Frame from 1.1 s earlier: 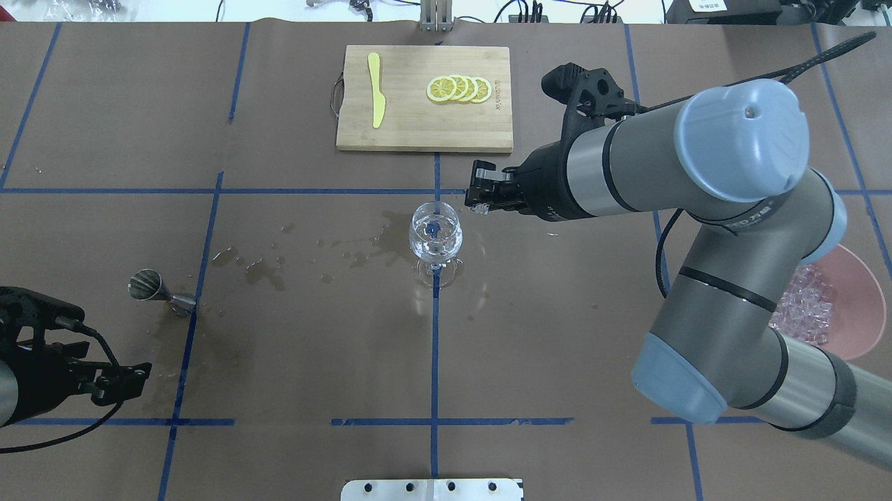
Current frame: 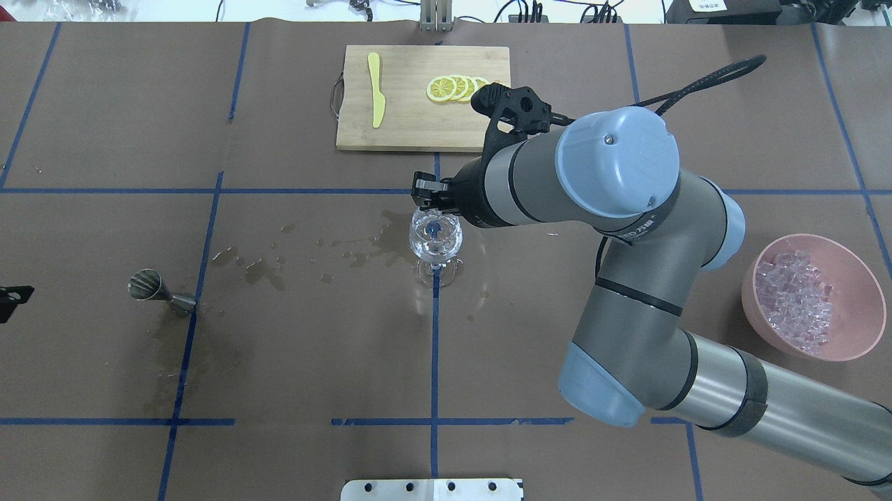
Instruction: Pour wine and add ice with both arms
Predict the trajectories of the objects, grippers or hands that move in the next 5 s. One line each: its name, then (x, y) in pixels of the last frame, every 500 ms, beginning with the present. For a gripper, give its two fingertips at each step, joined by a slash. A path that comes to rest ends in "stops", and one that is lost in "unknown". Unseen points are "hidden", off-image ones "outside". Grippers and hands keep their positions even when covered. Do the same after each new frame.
clear ice cube: (428, 212) (428, 216) (436, 237) stops
robot's left gripper: outside/(23, 292) outside outside outside outside outside outside outside stops
robot's right gripper: (425, 202)/(438, 205) (423, 202)/(439, 206) (410, 189)/(467, 204) (463, 148)/(525, 168) (591, 99)/(661, 110) (766, 115)/(834, 102) outside outside outside outside outside

